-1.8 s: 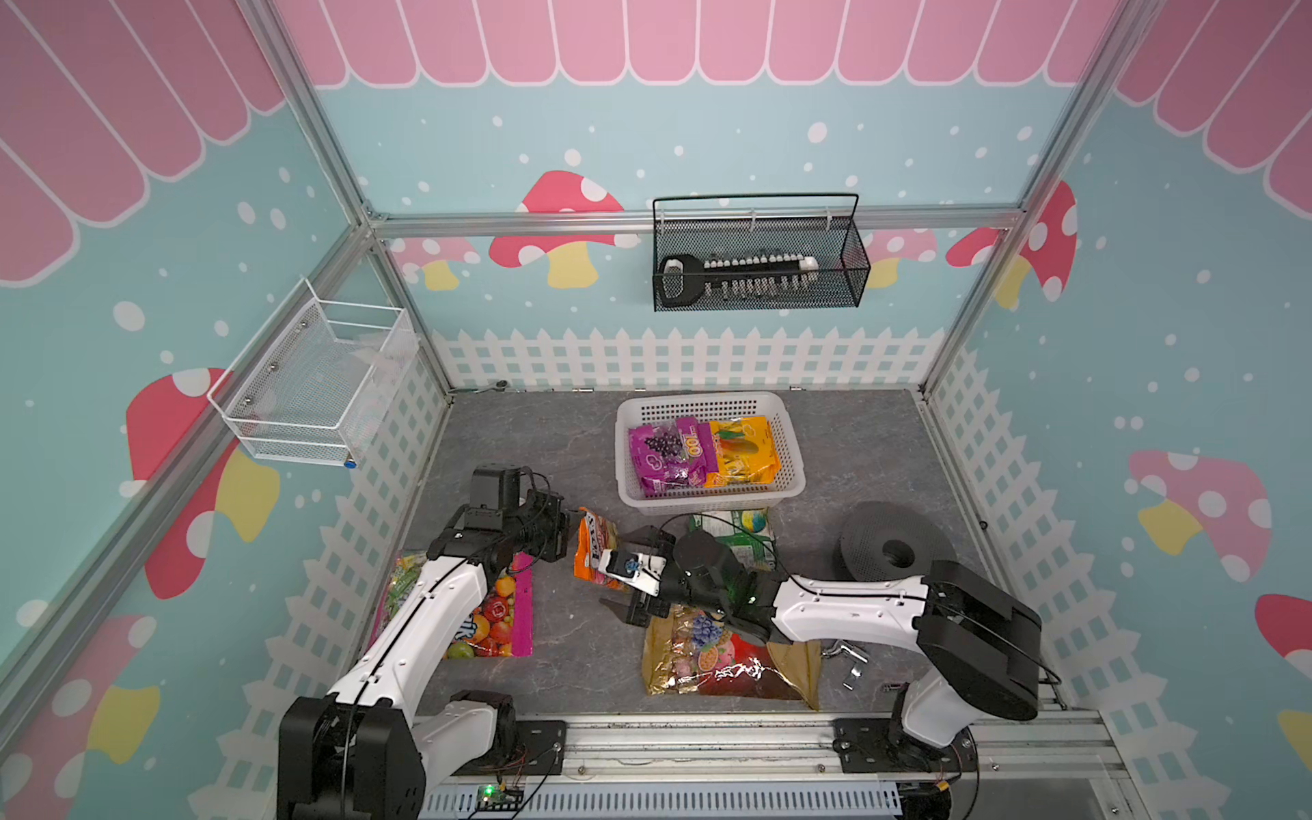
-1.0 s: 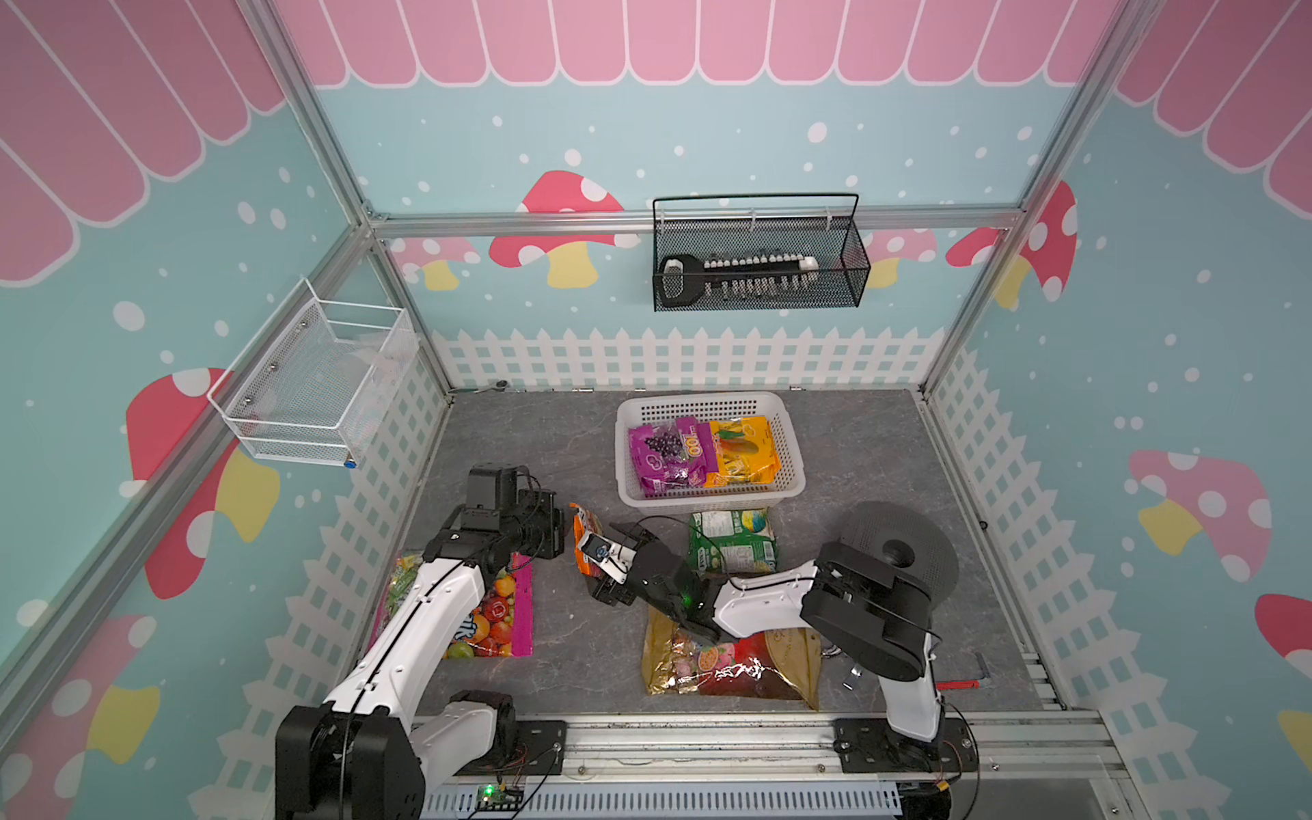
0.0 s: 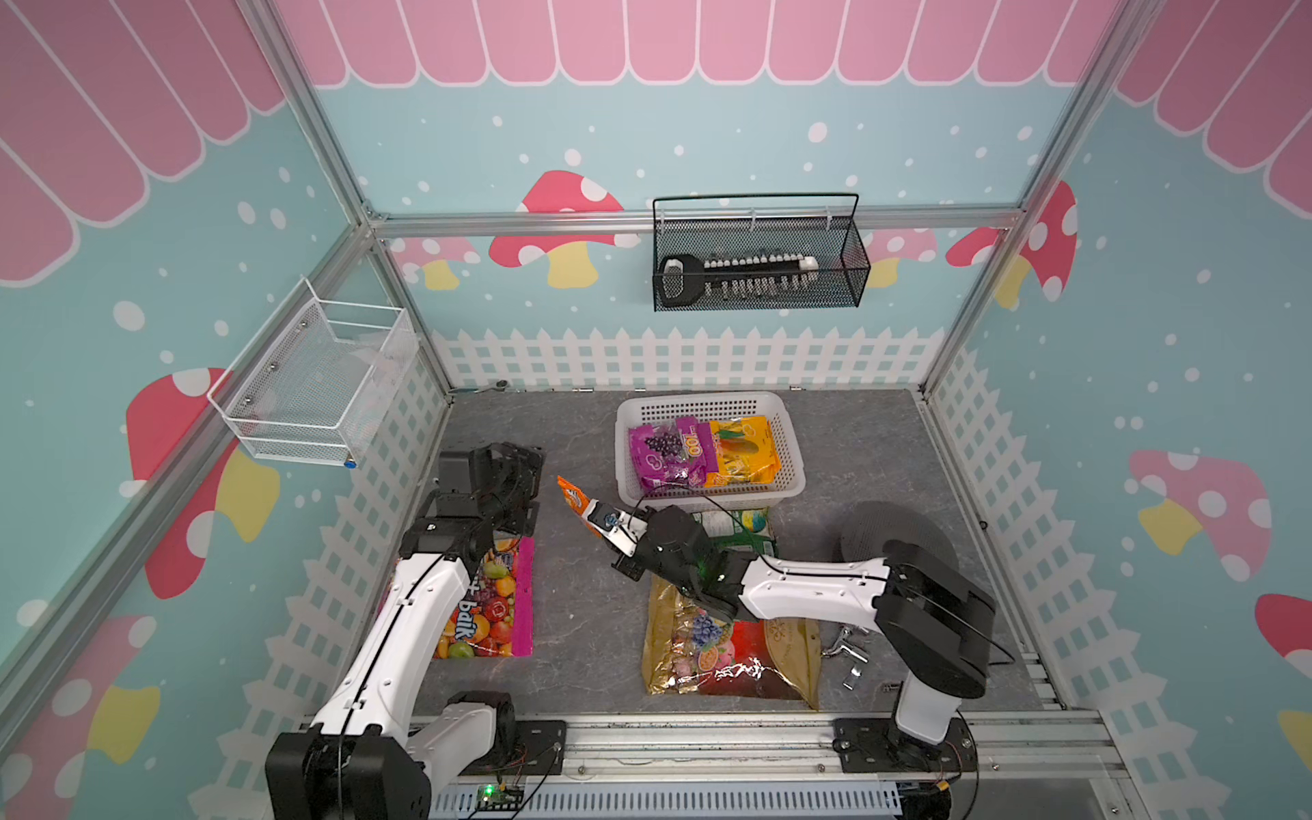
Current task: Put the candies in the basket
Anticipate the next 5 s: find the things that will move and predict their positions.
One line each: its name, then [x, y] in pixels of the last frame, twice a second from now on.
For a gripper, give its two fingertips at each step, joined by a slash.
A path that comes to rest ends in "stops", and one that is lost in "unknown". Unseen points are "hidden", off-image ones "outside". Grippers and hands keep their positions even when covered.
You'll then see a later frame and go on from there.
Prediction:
orange candy bag: [578, 498] [661, 425] [716, 404] [734, 435] stops
robot's left gripper: [537, 502]/[545, 450] [518, 477]/[549, 440] [545, 508]/[583, 482] [550, 508]/[587, 483] [552, 511]/[588, 485] [552, 513]/[588, 487] [553, 514]/[589, 488] [583, 515]/[619, 495] [645, 546]/[679, 539] [675, 568]/[708, 565] [678, 568]/[710, 563]
robot's right gripper: [598, 525]/[603, 517] [688, 440]/[694, 433] [740, 425]/[744, 418] [739, 442]/[748, 419] [716, 455]/[734, 424] [749, 459]/[763, 428] [736, 470]/[753, 438] [728, 476]/[756, 454] [756, 544]/[781, 539] [757, 554]/[777, 555] [756, 553]/[761, 553]

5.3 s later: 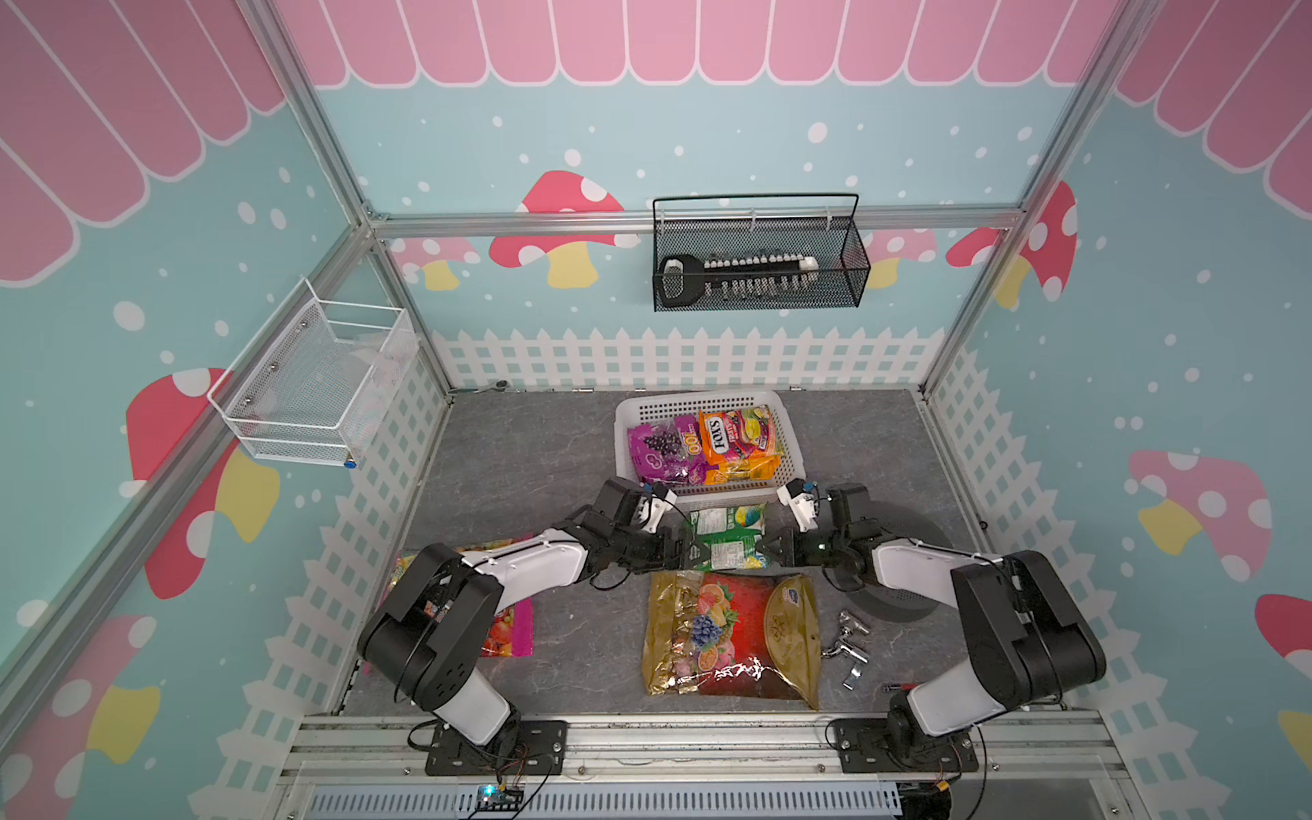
green candy bag: [728, 537] [716, 512] [686, 472] [679, 461] [682, 465] [687, 471] [697, 486] [703, 524] [698, 524] [680, 488] [669, 453]
robot's left gripper: [676, 561]/[709, 557] [644, 530]/[684, 530] [571, 499]/[617, 489] [605, 479]/[648, 509] [637, 473]/[669, 515] [653, 486]/[661, 498] [658, 496]/[662, 504] [677, 524]/[680, 534] [680, 525]/[684, 536] [612, 453]/[662, 494] [556, 459]/[609, 467]
robot's right gripper: [757, 546]/[757, 546] [729, 513]/[729, 513] [698, 457]/[699, 457] [687, 451]/[687, 451] [683, 456]/[683, 457] [679, 466]/[680, 467] [713, 462]/[724, 446] [725, 537]/[728, 486] [708, 540]/[706, 533] [685, 479]/[686, 475] [672, 445]/[676, 445]

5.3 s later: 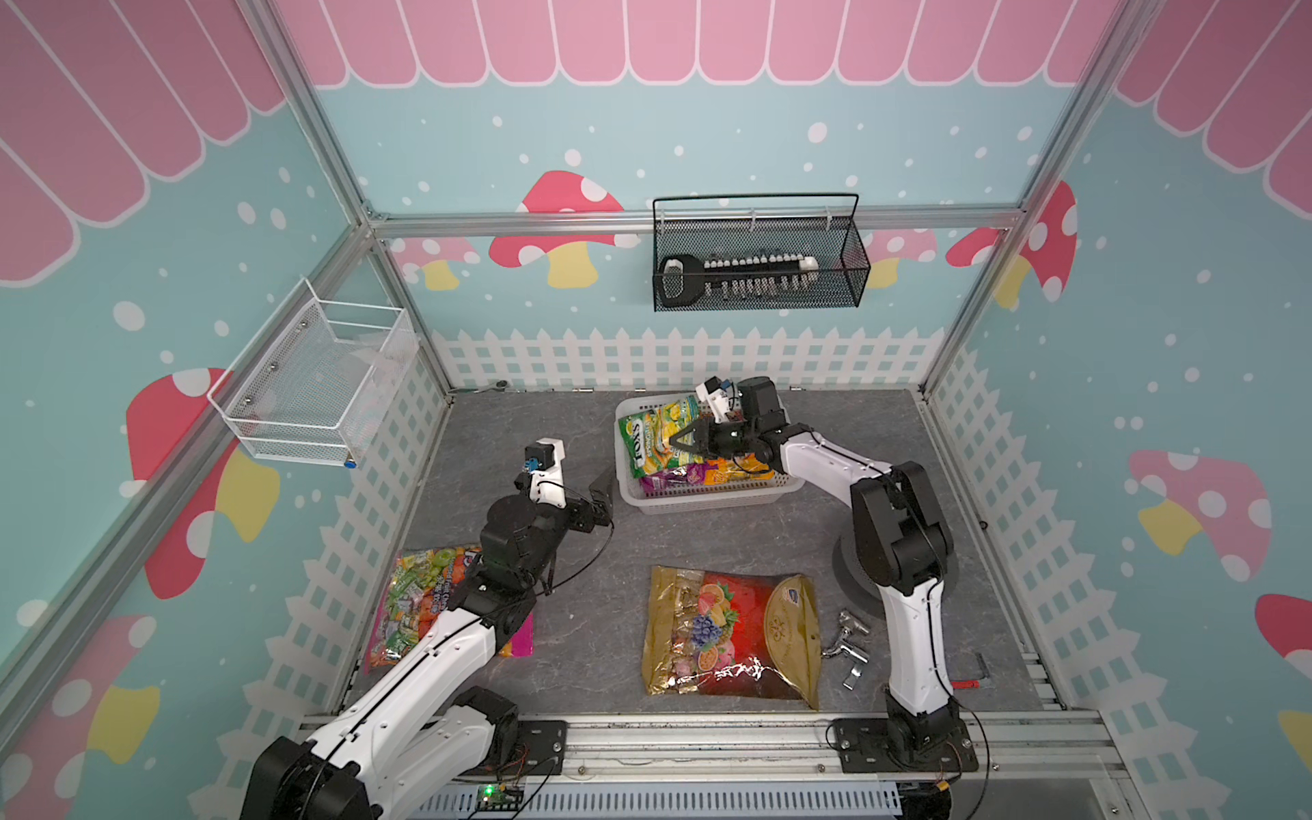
gold and red candy bag: [732, 635] [732, 635] [732, 635] [732, 635] [732, 635] [732, 635] [733, 635] [731, 626] [691, 577] [671, 538] [688, 510]
robot's left gripper: [562, 462]/[614, 471] [568, 466]/[619, 477] [573, 473]/[622, 480] [543, 479]/[588, 469] [546, 503]/[584, 485] [623, 578]/[653, 564] [657, 600]/[676, 596] [675, 585]/[675, 585] [680, 505]/[680, 505] [677, 466]/[677, 465] [685, 419]/[686, 418]
robot's right gripper: [671, 440]/[675, 442] [680, 433]/[696, 438] [716, 433]/[738, 429] [687, 593]/[697, 551] [659, 599]/[665, 547] [697, 536]/[730, 500] [710, 517]/[749, 495] [707, 511]/[742, 484] [696, 501]/[723, 457] [697, 519]/[723, 470] [681, 515]/[712, 465]

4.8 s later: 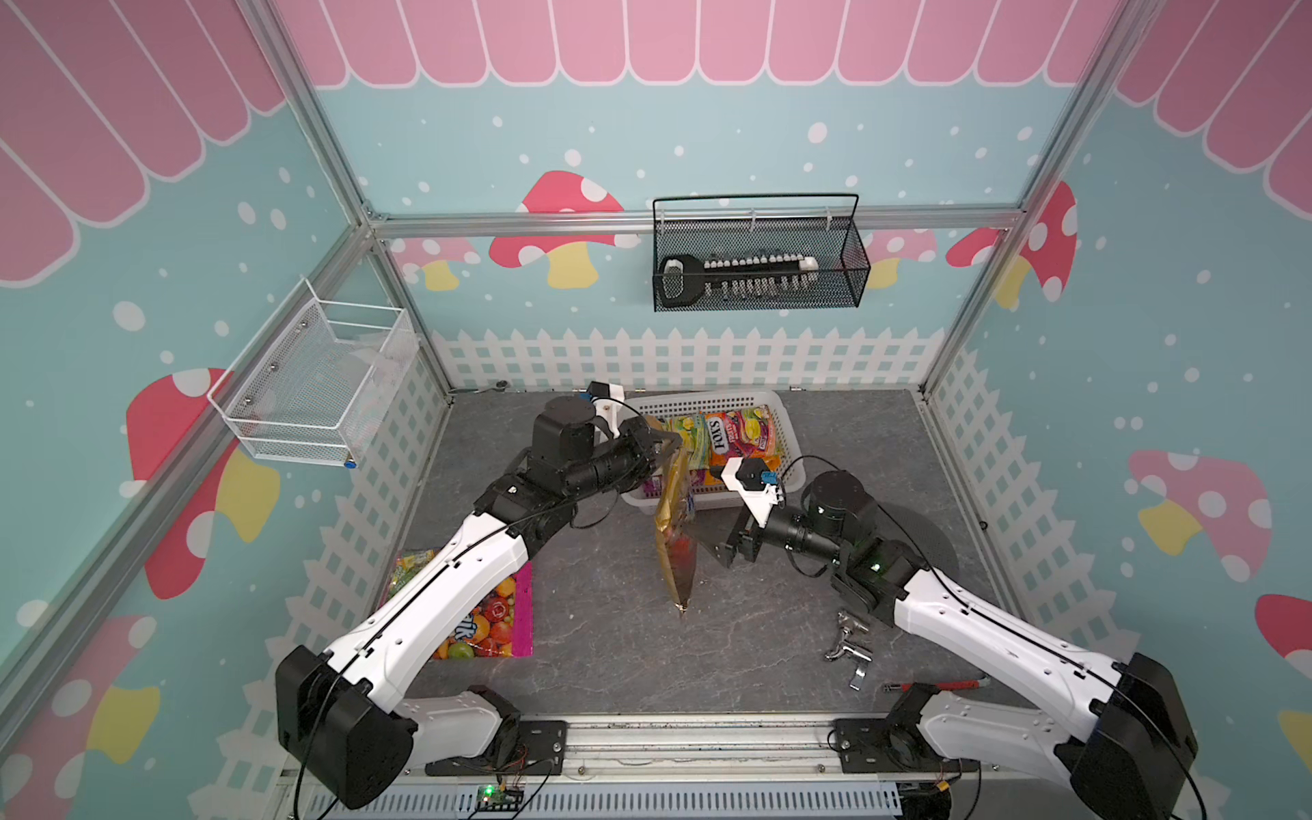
orange candy bag: [740, 435] [740, 435] hidden hidden [738, 404] [738, 404] [738, 404] [738, 404] hidden hidden hidden
green candy bag: [666, 445] [666, 442] [664, 435] [678, 419] stops
gold and red candy bag: [676, 525] [701, 495] [726, 467] [751, 420] [761, 398] [769, 395] [764, 400] [745, 400] [738, 401] [728, 400] [726, 400]
white plastic basket: [709, 449] [707, 446] [701, 437] [713, 417] stops
robot's left gripper: [679, 439]/[679, 438] [691, 406]/[692, 405] [730, 377]/[730, 376] [756, 367]/[756, 366] [775, 361]/[776, 360] [783, 366]/[784, 365] [753, 357]/[754, 356] [719, 381]/[719, 381] [695, 390]/[695, 389] [688, 375]/[688, 375] [670, 391]/[677, 387]
robot's right gripper: [683, 524]/[710, 472] [678, 502]/[717, 467] [712, 451]/[765, 440] [737, 438]/[792, 431] [743, 449]/[796, 440] [759, 445]/[812, 439] [775, 426]/[827, 420] [776, 432]/[824, 421] [775, 428]/[821, 416] stops

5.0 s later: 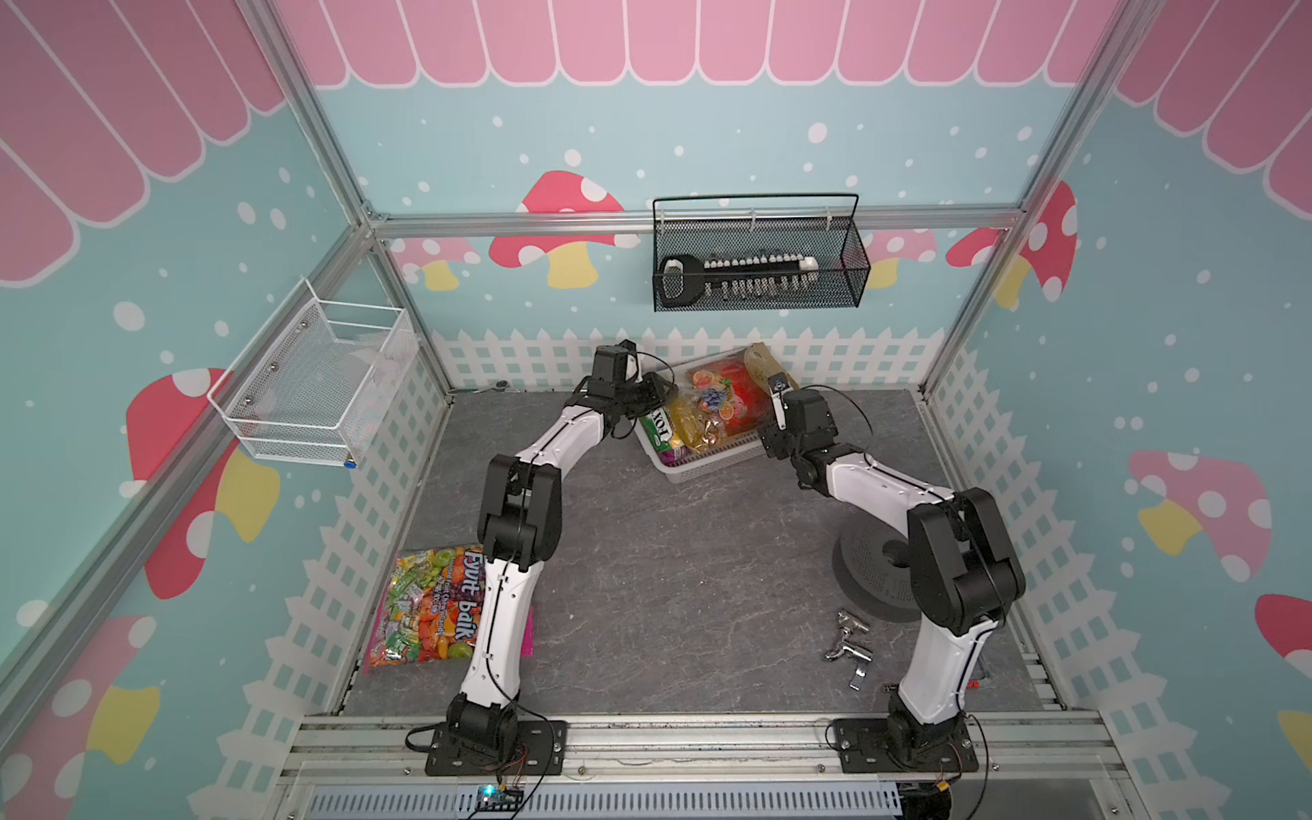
green candy bag: [676, 422] [675, 419] [674, 417] [674, 418] [664, 441] [650, 461] [648, 463] [648, 463] [648, 463] [648, 463] hidden
gold and red candy bag: [726, 400] [728, 400] [725, 401] [724, 405] [717, 437] [707, 461] stops
pink fruit balls candy bag: [453, 603] [453, 603] [453, 603] [453, 603] [453, 603] [453, 603] [453, 603] [456, 604] [474, 594] [512, 564] [561, 531]
white plastic basket: [715, 414] [715, 414] [715, 414] [717, 415] [705, 443] [693, 463] stops
robot's left gripper: [668, 393]/[677, 388] [645, 395]/[666, 385] [615, 419]/[651, 400] [598, 440]/[636, 421] [549, 435]/[588, 411] [525, 495]/[564, 464] [534, 547]/[574, 527] [518, 576]/[551, 559] [525, 566]/[526, 565] [541, 508]/[542, 507] [547, 463]/[548, 462]
robot's right gripper: [771, 426]/[813, 411] [804, 405]/[832, 401] [797, 406]/[819, 405] [797, 414]/[803, 414] [792, 459]/[798, 460] [776, 490]/[796, 492] [794, 446]/[817, 445] [804, 440]/[827, 439] [805, 433]/[828, 433] [725, 462]/[748, 446] [603, 500]/[624, 479]

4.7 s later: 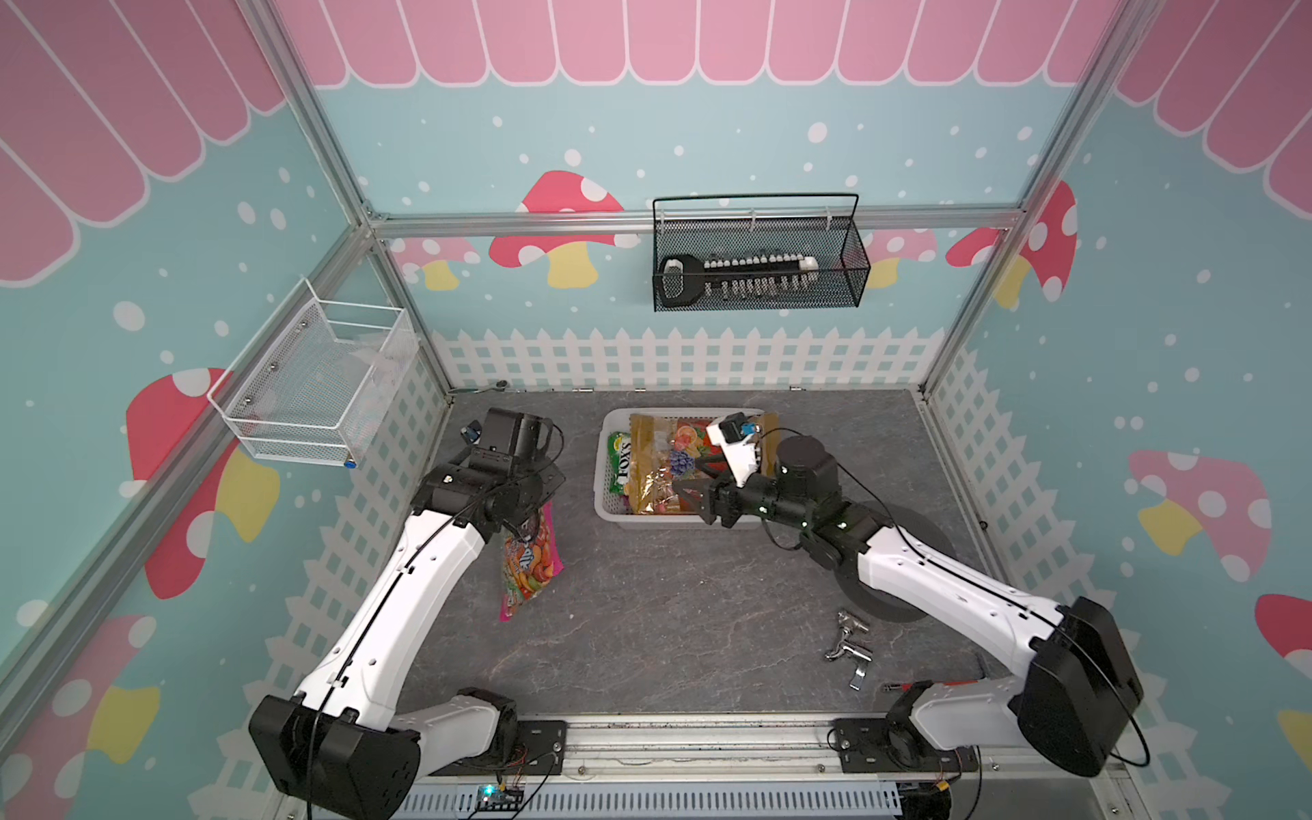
pink fruit balls candy bag: [529, 549] [582, 519] [572, 515] [562, 492] [582, 469] [625, 466] [650, 474] [661, 476] [665, 470] [665, 464] [662, 459]
robot's left gripper: [542, 483]/[542, 483] [548, 458]/[549, 457] [544, 450]/[545, 449] [537, 438]/[538, 437] [578, 392]/[578, 391] [645, 389]/[646, 388] [626, 374]/[669, 347] [577, 490]/[612, 465] [597, 497]/[622, 477] [620, 478]/[637, 464] [622, 458]/[641, 445]
robot's right gripper: [673, 484]/[696, 463] [566, 497]/[586, 476] [552, 490]/[574, 472] [553, 485]/[555, 484] [575, 446]/[576, 445] [633, 436]/[635, 435] [678, 454]/[679, 454] [700, 476]/[701, 476] [698, 474]/[699, 474] [694, 463]/[695, 463] [694, 457]/[700, 457]

